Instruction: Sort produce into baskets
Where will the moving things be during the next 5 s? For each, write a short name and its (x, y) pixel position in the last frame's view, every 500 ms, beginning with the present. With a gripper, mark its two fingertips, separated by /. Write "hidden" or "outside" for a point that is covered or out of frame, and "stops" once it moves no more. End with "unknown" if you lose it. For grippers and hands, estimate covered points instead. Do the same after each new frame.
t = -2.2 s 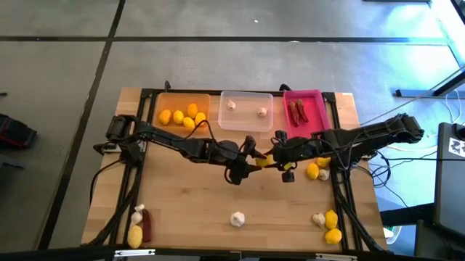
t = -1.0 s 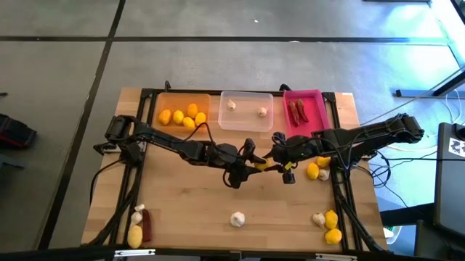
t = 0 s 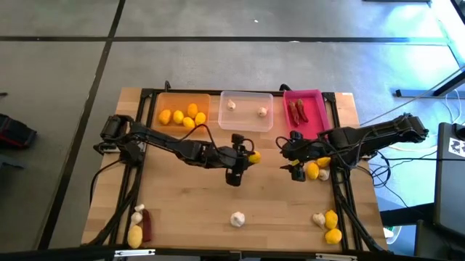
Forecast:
yellow lemon: (252, 157) hidden hidden hidden hidden hidden hidden (182, 114) stops
robot's left gripper: (254, 154)/(253, 162) (223, 137)/(226, 144) (198, 113)/(203, 119) (184, 109)/(190, 112) (179, 111)/(185, 114) (193, 111)/(201, 117) (214, 135)/(217, 146) (229, 170)/(228, 182) (238, 198)/(235, 210) (238, 210)/(235, 220) (237, 212)/(235, 219)

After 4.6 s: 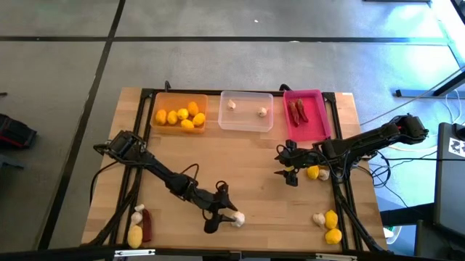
large white garlic bulb: (238, 219) (238, 219) (238, 219) (244, 210) (251, 180) (251, 149) (242, 115) (237, 116) (231, 118) (228, 118) (227, 119)
robot's left gripper: (237, 211)/(235, 221) (237, 212)/(235, 218) (236, 215)/(236, 215) (241, 204)/(241, 205) (247, 177)/(247, 177) (250, 144)/(250, 145) (239, 113)/(239, 114) (231, 106)/(231, 106) (229, 112)/(229, 112) (228, 113)/(230, 116) (229, 112)/(233, 116)
robot's right gripper: (274, 172)/(275, 160) (274, 172)/(275, 160) (274, 172)/(275, 160) (274, 172)/(275, 160) (274, 172)/(275, 160) (273, 164)/(275, 151) (273, 156)/(277, 144) (273, 151)/(279, 140) (273, 153)/(278, 142) (273, 156)/(277, 144) (277, 156)/(281, 144)

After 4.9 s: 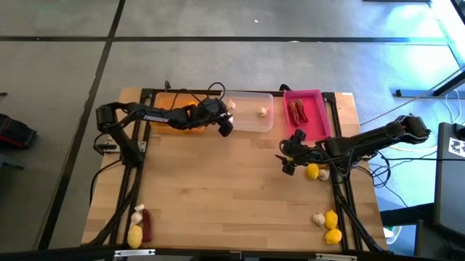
yellow lemon: (312, 171) hidden hidden hidden (312, 171) (312, 171) hidden (276, 143) (265, 139) (256, 136) (255, 136)
robot's left gripper: (229, 112)/(232, 116) (231, 118)/(234, 123) (235, 127)/(237, 133) (235, 127)/(237, 132) (235, 127)/(237, 132) (235, 127)/(237, 132) (236, 126)/(239, 132) (242, 129)/(245, 137) (249, 129)/(251, 139) (252, 129)/(254, 141) (255, 130)/(257, 141)
robot's right gripper: (276, 155)/(280, 143) (290, 164)/(294, 152) (309, 172)/(315, 162) (309, 175)/(318, 168) (306, 177)/(315, 169) (305, 175)/(310, 169) (292, 158)/(295, 151) (278, 149)/(280, 141) (265, 143)/(267, 135) (256, 140)/(258, 132) (254, 140)/(256, 132)

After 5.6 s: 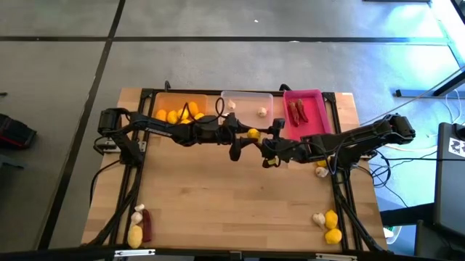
yellow lemon: (254, 136) (235, 123) (211, 106) hidden hidden hidden hidden hidden (173, 104) stops
robot's left gripper: (255, 131)/(257, 139) (243, 125)/(245, 134) (205, 99)/(212, 106) (184, 91)/(192, 96) (171, 96)/(179, 99) (167, 103)/(176, 105) (168, 101)/(179, 104) (199, 107)/(205, 116) (211, 121)/(214, 131) (223, 153)/(224, 166) (205, 191)/(209, 202)
robot's right gripper: (254, 142)/(257, 130) (278, 157)/(280, 143) (276, 165)/(279, 151) (274, 167)/(276, 153) (271, 166)/(274, 153) (270, 166)/(273, 152) (270, 166)/(272, 152) (269, 166)/(271, 152) (269, 166)/(271, 153) (269, 171)/(270, 157) (271, 177)/(270, 163)

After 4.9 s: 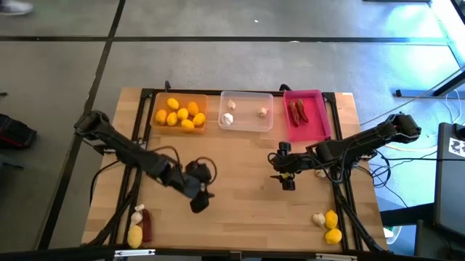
dark red chili pepper: (146, 225) (146, 225) (146, 225) (146, 225) (146, 225) (147, 223) (159, 216) (168, 211) hidden hidden (247, 167)
robot's left gripper: (210, 183)/(214, 195) (183, 216)/(192, 224) (150, 226)/(163, 231) (140, 224)/(153, 228) (146, 221)/(158, 225) (153, 219)/(159, 222) (165, 212)/(170, 215) (189, 201)/(192, 206) (214, 191)/(216, 197) (242, 173)/(244, 180) (253, 162)/(255, 169)
robot's right gripper: (270, 176)/(270, 162) (271, 177)/(270, 164) (270, 175)/(270, 161) (270, 175)/(269, 161) (270, 175)/(269, 161) (269, 175)/(269, 161) (269, 174)/(269, 160) (269, 174)/(269, 160) (269, 175)/(269, 161) (264, 175)/(264, 161) (257, 175)/(256, 160)

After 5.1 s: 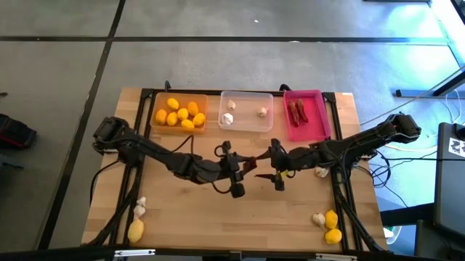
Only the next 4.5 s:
dark red chili pepper: (247, 167) (249, 167) (255, 164) (275, 145) (288, 129) (295, 113) (299, 112) (301, 113) (304, 112) (309, 111)
robot's left gripper: (254, 159)/(256, 166) (258, 159)/(260, 165) (257, 156)/(260, 165) (246, 157)/(250, 168) stops
robot's right gripper: (255, 175)/(254, 159) (250, 174)/(249, 164) (250, 171)/(250, 165) (267, 151)/(269, 146) (287, 122)/(290, 118) (300, 106)/(305, 103) (306, 109)/(311, 106) (308, 111)/(312, 109) (306, 112)/(313, 108) (297, 108)/(304, 103)

